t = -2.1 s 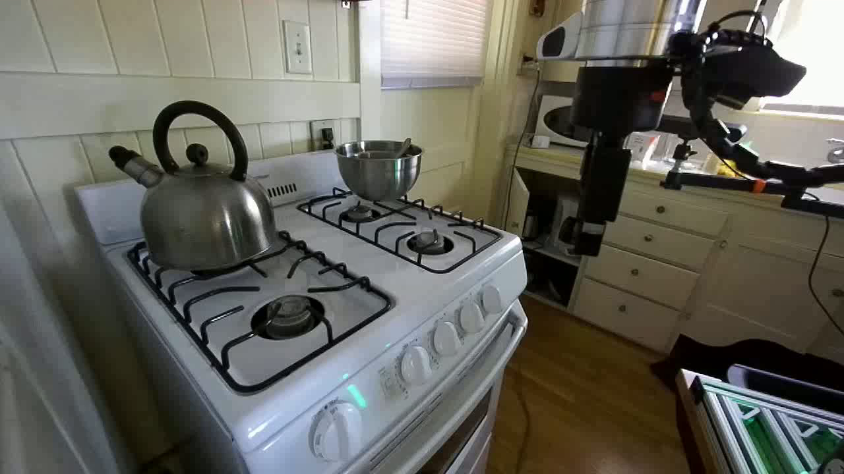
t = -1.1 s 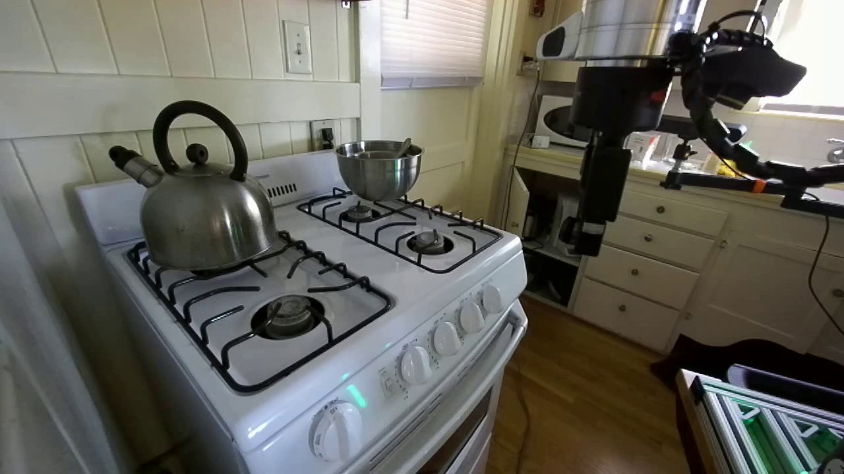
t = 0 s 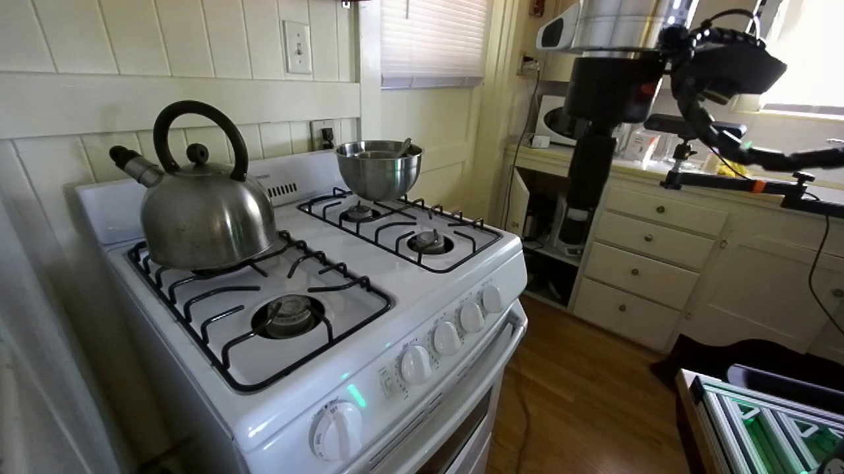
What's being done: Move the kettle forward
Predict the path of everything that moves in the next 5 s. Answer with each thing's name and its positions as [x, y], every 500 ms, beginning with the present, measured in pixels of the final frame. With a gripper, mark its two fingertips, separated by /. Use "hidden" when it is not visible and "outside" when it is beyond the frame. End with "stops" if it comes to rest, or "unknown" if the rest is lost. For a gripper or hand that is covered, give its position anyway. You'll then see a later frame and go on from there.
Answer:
gripper: [574, 213]/[570, 240] [532, 145]/[516, 144] [480, 96]/[457, 85] [433, 75]/[406, 62] [421, 67]/[395, 57] [350, 59]/[325, 59] [288, 66]/[248, 69] [267, 70]/[226, 72] [228, 108]/[185, 112] [215, 124]/[183, 127] [206, 131]/[198, 132]

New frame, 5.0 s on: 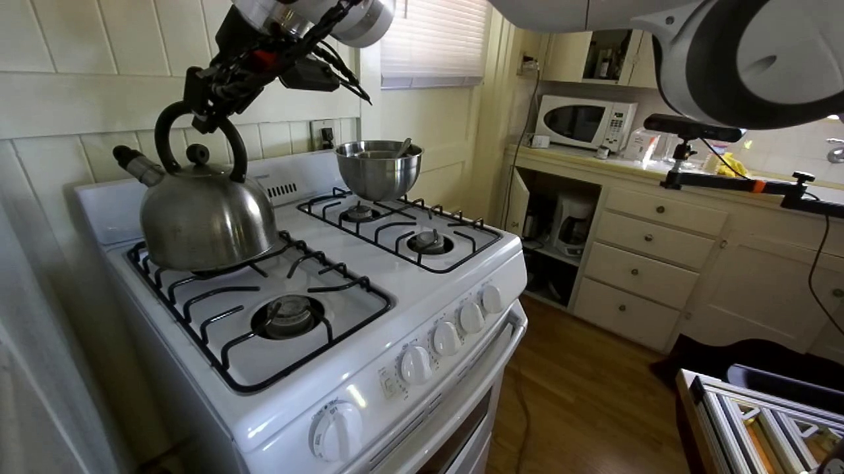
steel kettle with black handle: [204, 204] [217, 197] [221, 174] [195, 151] [168, 103] [201, 105] [226, 116] [244, 137] [263, 158] [249, 166] [249, 180]
gripper: [206, 131]/[198, 132] [203, 126]/[199, 127] [194, 98]/[190, 99] [172, 72]/[166, 73] [152, 3]/[144, 3] [181, 2]/[172, 2] [234, 20]/[225, 20] [243, 53]/[235, 53] [246, 57]/[238, 58] [238, 55]/[229, 57] [236, 65]/[227, 67]

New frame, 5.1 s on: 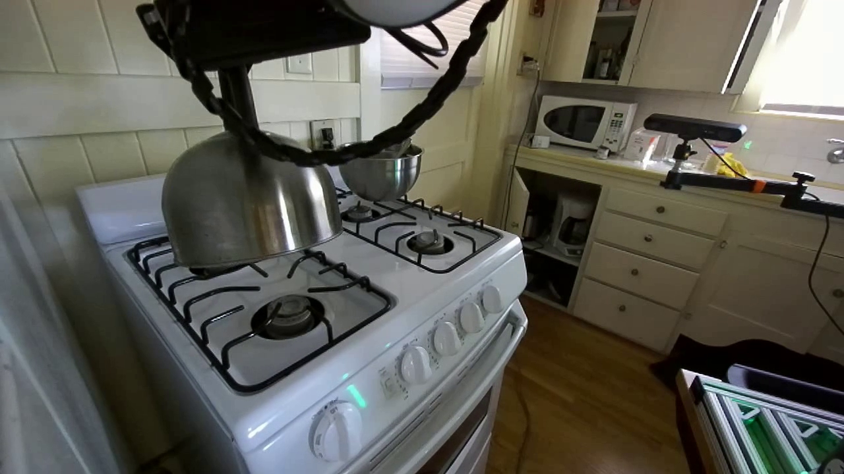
steel kettle with black handle: [249, 182] [265, 208] [263, 204] [265, 218] [268, 227] [273, 233] [272, 237] [267, 243] stops
gripper: [237, 71]/[228, 73] [255, 99]/[247, 102] [257, 94]/[249, 97] [261, 113]/[253, 116] [260, 118]/[252, 120] [271, 128]/[263, 131] [264, 134]/[256, 138] [255, 136]/[243, 142] [272, 115]/[218, 141] [302, 47]/[221, 68] [403, 11]/[323, 0]

